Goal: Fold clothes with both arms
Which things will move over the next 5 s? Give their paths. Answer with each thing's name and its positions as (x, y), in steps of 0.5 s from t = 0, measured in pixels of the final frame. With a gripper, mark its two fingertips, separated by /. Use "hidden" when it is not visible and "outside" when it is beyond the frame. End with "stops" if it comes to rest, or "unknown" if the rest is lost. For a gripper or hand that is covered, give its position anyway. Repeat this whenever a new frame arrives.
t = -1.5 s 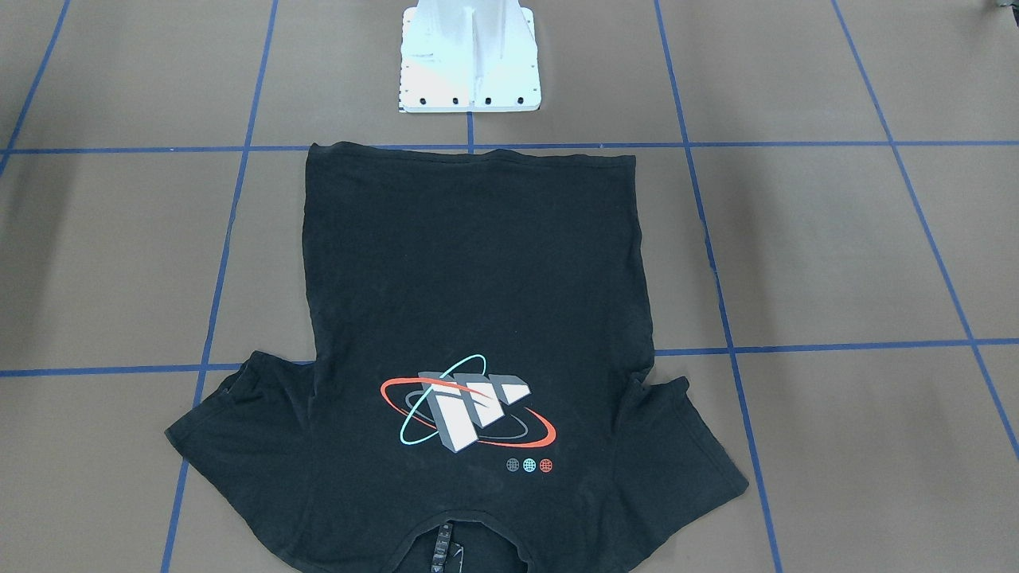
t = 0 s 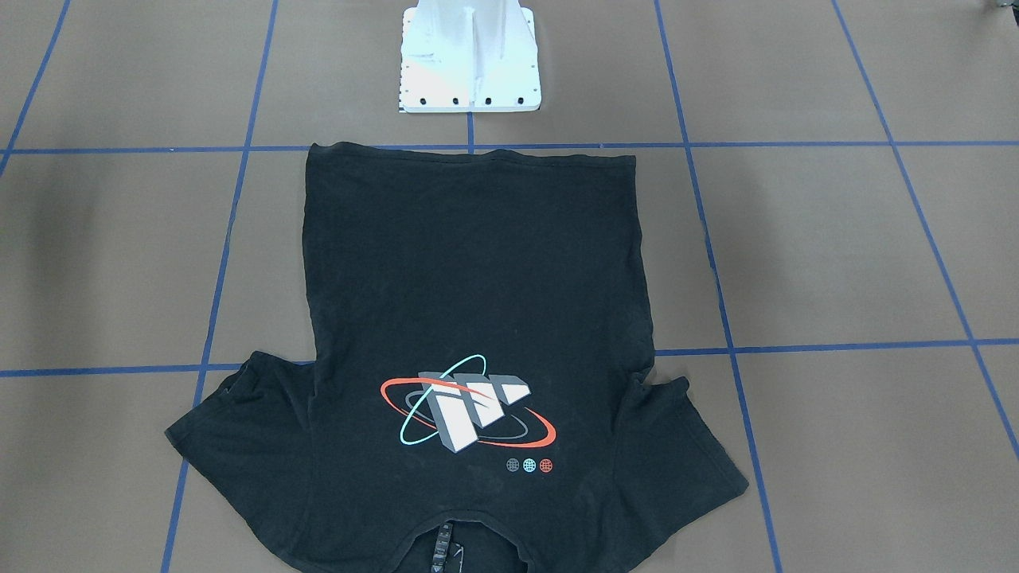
robot's left gripper: outside outside outside outside/(995, 350) outside/(989, 353) stops
robot's right gripper: outside outside (84, 399)/(5, 421) (177, 412)/(105, 428) (208, 425)/(142, 442) (211, 429)/(148, 445) (205, 430)/(150, 443) (208, 428)/(158, 441) (202, 429)/(166, 438) (188, 432)/(184, 433) (205, 445)/(203, 445)

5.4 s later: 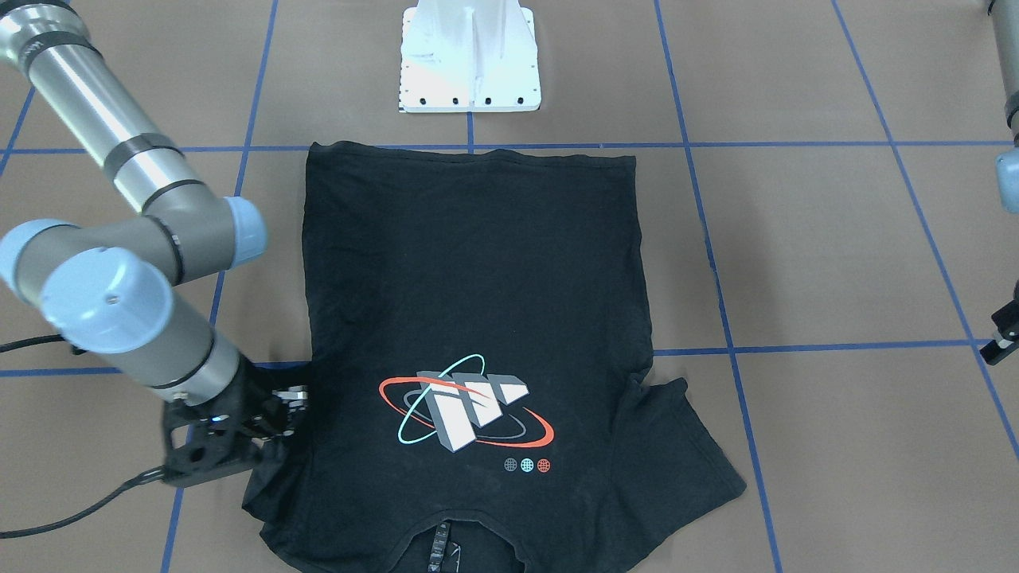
robot's left gripper: outside/(987, 359) outside/(988, 357) outside/(988, 356) outside/(980, 362) (922, 413)/(860, 399) (814, 466)/(756, 458) (776, 471)/(725, 465) (777, 481)/(726, 478) (767, 480)/(721, 477) (760, 481)/(718, 479) (751, 483)/(715, 481)
robot's right gripper: (286, 441)/(284, 441) (375, 434)/(373, 435) (384, 444)/(382, 445) (425, 440)/(386, 448) (433, 439)/(359, 453) (425, 438)/(350, 454) (419, 439)/(344, 454) stops

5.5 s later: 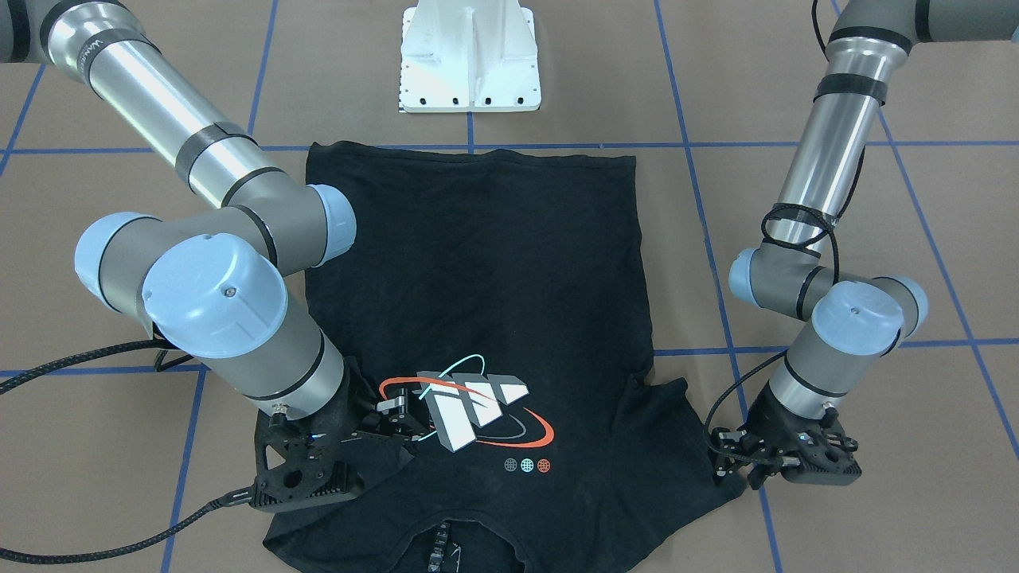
black printed T-shirt: (484, 374) (484, 374) (484, 374) (481, 372) (475, 369) (470, 366) stops
robot's left gripper: (750, 484)/(717, 482) (745, 485)/(721, 483) (732, 486)/(728, 485) (716, 488)/(715, 488) (641, 452)/(641, 452) (553, 433)/(553, 433) (552, 455)/(551, 455) (538, 457)/(537, 457) (527, 456)/(527, 456) (523, 455)/(522, 455) (527, 438)/(479, 437)
robot's right gripper: (414, 445)/(339, 459) (414, 445)/(339, 459) (413, 445)/(339, 459) (412, 445)/(338, 459) (406, 445)/(332, 459) (382, 450)/(307, 465) (372, 453)/(297, 469) (367, 455)/(292, 470) (364, 455)/(289, 471) (364, 455)/(290, 470) (372, 446)/(298, 462)

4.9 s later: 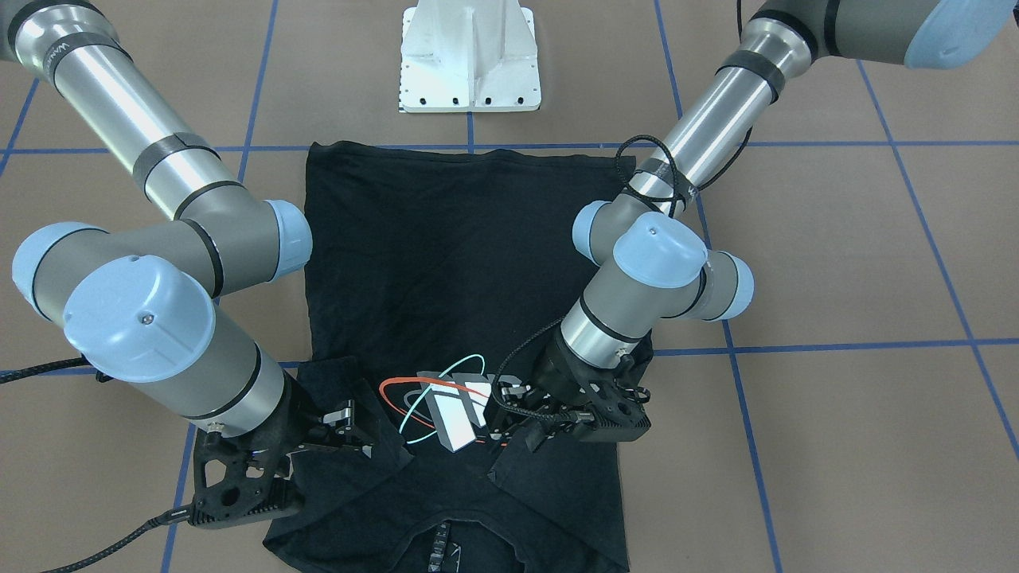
robot's left gripper: (526, 447)/(494, 448) (542, 400)/(488, 392) (620, 335)/(574, 323) (712, 269)/(675, 257) (739, 235)/(703, 223) (735, 233)/(699, 220) (712, 223)/(676, 210) stops
robot's right gripper: (367, 453)/(293, 469) (369, 413)/(299, 430) (329, 356)/(267, 365) (308, 289)/(254, 292) (320, 226)/(268, 231) (327, 183)/(277, 190) (331, 165)/(283, 171) (332, 152)/(288, 156) (330, 147)/(293, 149) (330, 145)/(299, 147) (329, 145)/(303, 147)

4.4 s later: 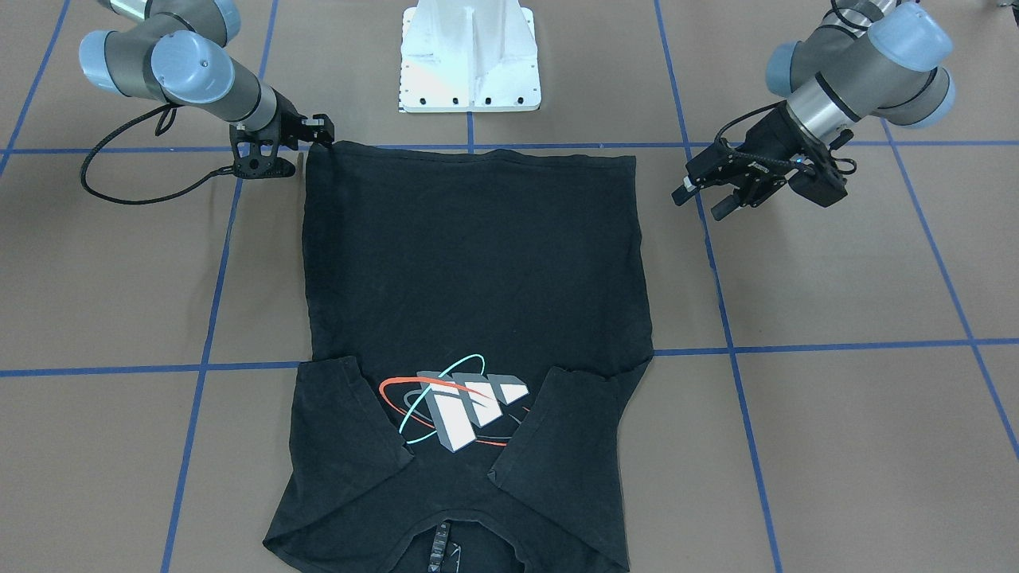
robot's left gripper: (711, 217)/(675, 202) (711, 217)/(675, 202) (712, 218)/(676, 203) (712, 219)/(676, 204) (712, 219)/(676, 204) (698, 211)/(661, 198) (657, 187)/(621, 176) (642, 168)/(607, 158) stops

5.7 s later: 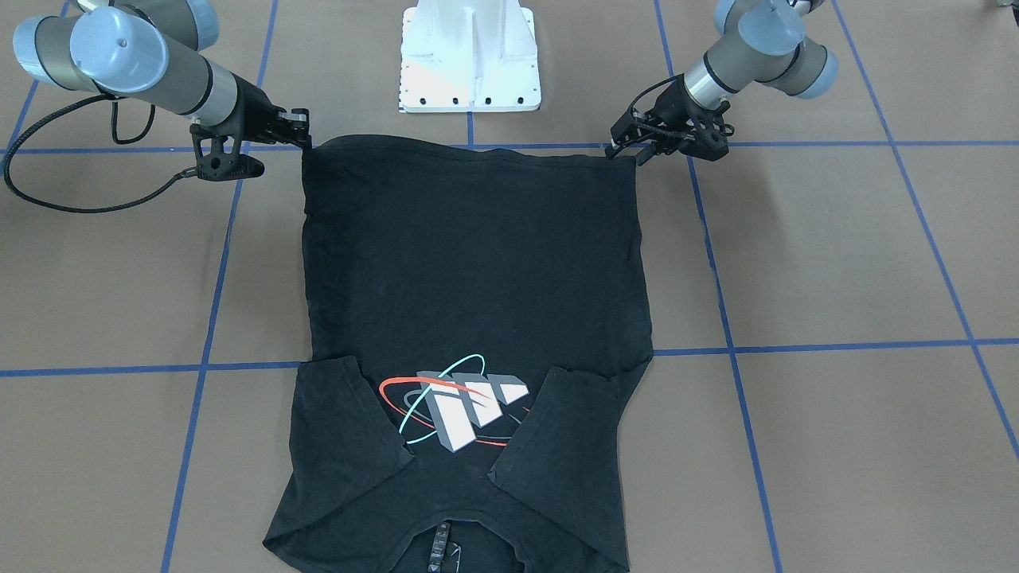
black printed T-shirt: (466, 361) (466, 361) (466, 361) (466, 361) (466, 361) (466, 361) (466, 359) (466, 346) (465, 314) (463, 282) (462, 250)
robot's left gripper: (635, 163)/(607, 157) (635, 163)/(607, 157) (634, 163)/(606, 157) (633, 163)/(606, 157) (631, 164)/(604, 159) (624, 165)/(606, 161) (610, 160)/(609, 160) (603, 118)/(602, 117) (596, 81)/(595, 81) (594, 45)/(593, 45) (599, 12)/(598, 11)
robot's right gripper: (309, 144)/(309, 144) (309, 144)/(309, 145) (309, 145)/(308, 145) (309, 145)/(308, 145) (309, 145)/(308, 145) (309, 145)/(308, 145) (308, 146)/(308, 146) (298, 127)/(298, 127) (281, 73)/(281, 73) (264, 47)/(264, 47) (259, 31)/(259, 31)

